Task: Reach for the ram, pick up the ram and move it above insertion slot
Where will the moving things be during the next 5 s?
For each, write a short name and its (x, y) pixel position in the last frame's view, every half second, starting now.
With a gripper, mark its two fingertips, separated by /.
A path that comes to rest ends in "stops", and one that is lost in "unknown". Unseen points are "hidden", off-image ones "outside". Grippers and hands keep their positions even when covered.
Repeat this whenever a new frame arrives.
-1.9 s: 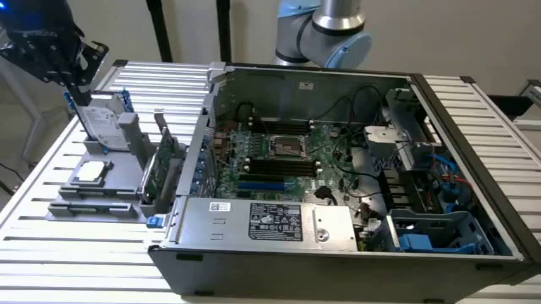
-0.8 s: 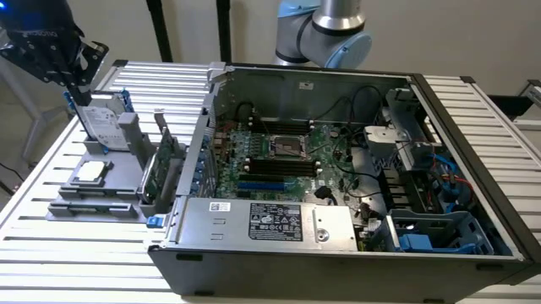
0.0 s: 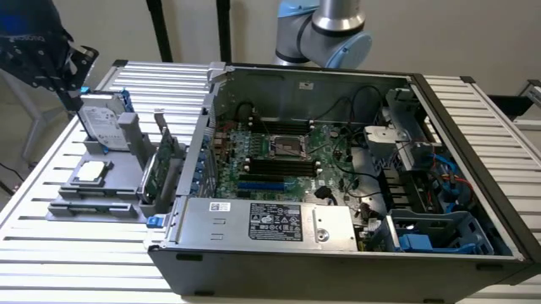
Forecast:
gripper: (84, 105)/(83, 105) (67, 111)/(67, 111) (57, 119)/(56, 119) (53, 125)/(52, 125) stops

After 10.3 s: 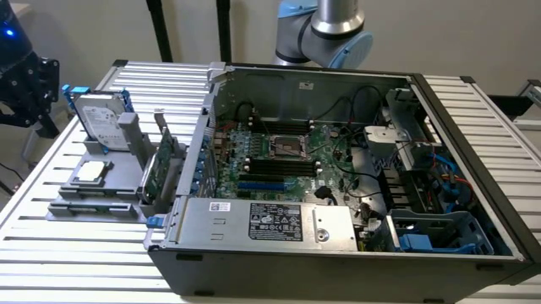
gripper: (52, 135)/(51, 136) (54, 134)/(50, 137) (58, 129)/(46, 142) (61, 131)/(47, 146) (64, 135)/(50, 151) (67, 140)/(53, 156) (69, 145)/(55, 161) (70, 151)/(57, 167) (71, 157)/(59, 174) (73, 162)/(61, 179) (75, 165)/(64, 181)

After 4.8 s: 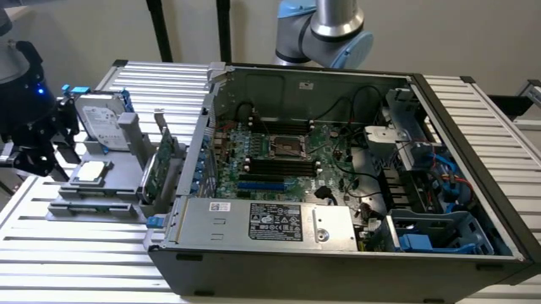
gripper: (74, 164)/(63, 181) (76, 166)/(66, 183) (78, 171)/(69, 187) (79, 176)/(71, 193) (81, 182)/(72, 199) (84, 187)/(76, 205) (87, 191)/(80, 208) (89, 194)/(82, 211) (92, 197)/(84, 214) (95, 199)/(88, 215) (98, 199)/(91, 216)

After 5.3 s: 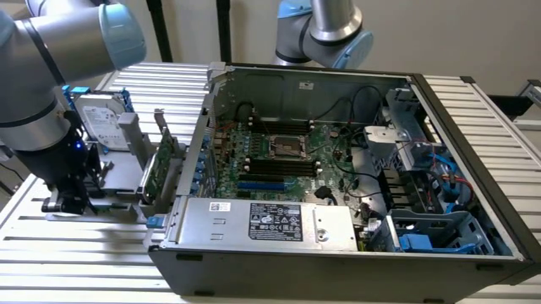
gripper: (98, 200)/(91, 216) (98, 201)/(92, 218) (98, 204)/(93, 217) (96, 209)/(95, 212) (96, 209)/(95, 211) (96, 209)/(95, 211) (96, 209)/(95, 211) (96, 209)/(95, 211) (95, 208)/(95, 210) (94, 206)/(93, 208) (92, 203)/(91, 205)

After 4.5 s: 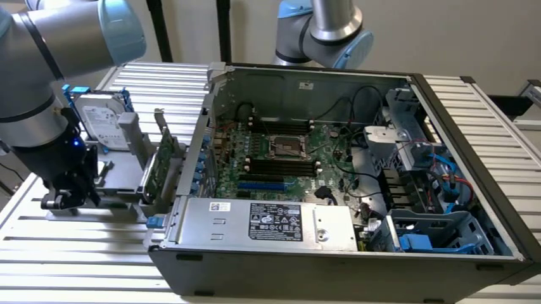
green RAM stick: (87, 203) (85, 201) (81, 195) (77, 188) (84, 180) (91, 172) (102, 162) (112, 153) (123, 144) (136, 135) (149, 127)
gripper: (94, 206)/(93, 208) (92, 203)/(91, 205) (89, 199)/(88, 201) (85, 192)/(84, 193) (87, 183)/(87, 185) (97, 175)/(96, 176) (108, 165)/(108, 167) (120, 156)/(120, 157) (133, 145)/(133, 147) (147, 135)/(147, 136) (163, 126)/(163, 128)

